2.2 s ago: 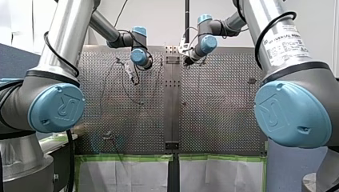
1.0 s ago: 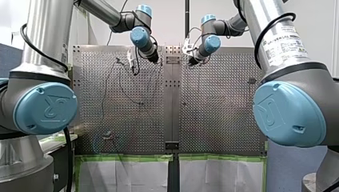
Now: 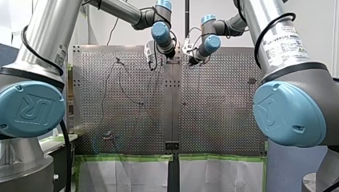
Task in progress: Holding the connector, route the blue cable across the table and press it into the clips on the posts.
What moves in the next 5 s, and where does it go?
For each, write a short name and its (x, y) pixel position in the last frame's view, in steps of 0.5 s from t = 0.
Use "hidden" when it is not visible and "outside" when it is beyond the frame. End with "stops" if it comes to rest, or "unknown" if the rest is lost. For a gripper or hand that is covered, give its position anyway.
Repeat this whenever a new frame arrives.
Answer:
robot's left gripper: (172, 53) (174, 55) (173, 61) (174, 65) (172, 64) (169, 66) (169, 59) (171, 72) (171, 85) (172, 97) (168, 112)
robot's right gripper: (190, 62) (190, 62) (190, 62) (190, 62) (190, 62) (190, 64) (190, 74) (193, 83) (195, 91) (198, 94) (198, 98)

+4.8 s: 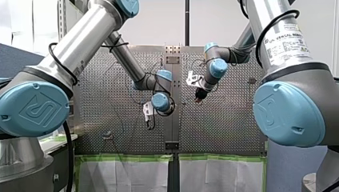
blue cable with connector: (137, 98) (139, 98) (141, 97) (143, 97) (145, 96) (146, 95) stops
robot's left gripper: (170, 109) (168, 117) (175, 112) (174, 116) (174, 109) (176, 105) (175, 106) (173, 102) (173, 102) stops
robot's right gripper: (197, 98) (201, 102) (204, 104) (208, 103) (208, 103) (212, 102) (216, 104) (218, 101) stops

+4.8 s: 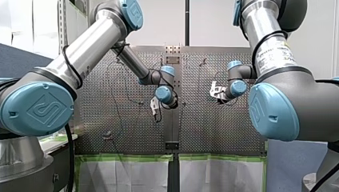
robot's left gripper: (176, 103) (178, 100) (180, 107) (185, 101) (191, 98) (195, 107) (198, 109) (201, 100) (203, 96) (201, 105) (200, 106)

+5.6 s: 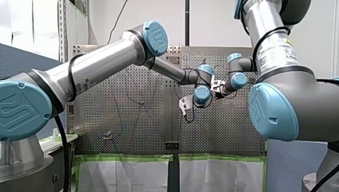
robot's left gripper: (201, 102) (199, 85) (201, 78) (202, 71) (198, 69) (195, 66) (194, 64) (197, 66) (196, 68) (202, 60) (194, 49)
robot's right gripper: (217, 95) (217, 84) (219, 68) (220, 56) (218, 59) (217, 60) (218, 60) (219, 59) (218, 59) stops

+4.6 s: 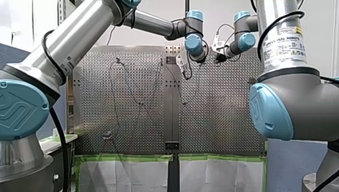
robot's left gripper: (202, 57) (193, 47) (189, 37) (182, 26) (181, 37) (190, 62) (182, 72) (172, 82) (165, 90) (159, 101) (151, 112)

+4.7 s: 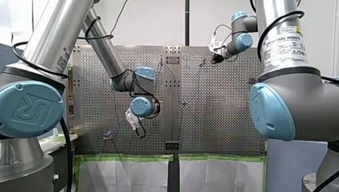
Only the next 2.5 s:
robot's left gripper: (156, 106) (148, 116) (143, 122) stops

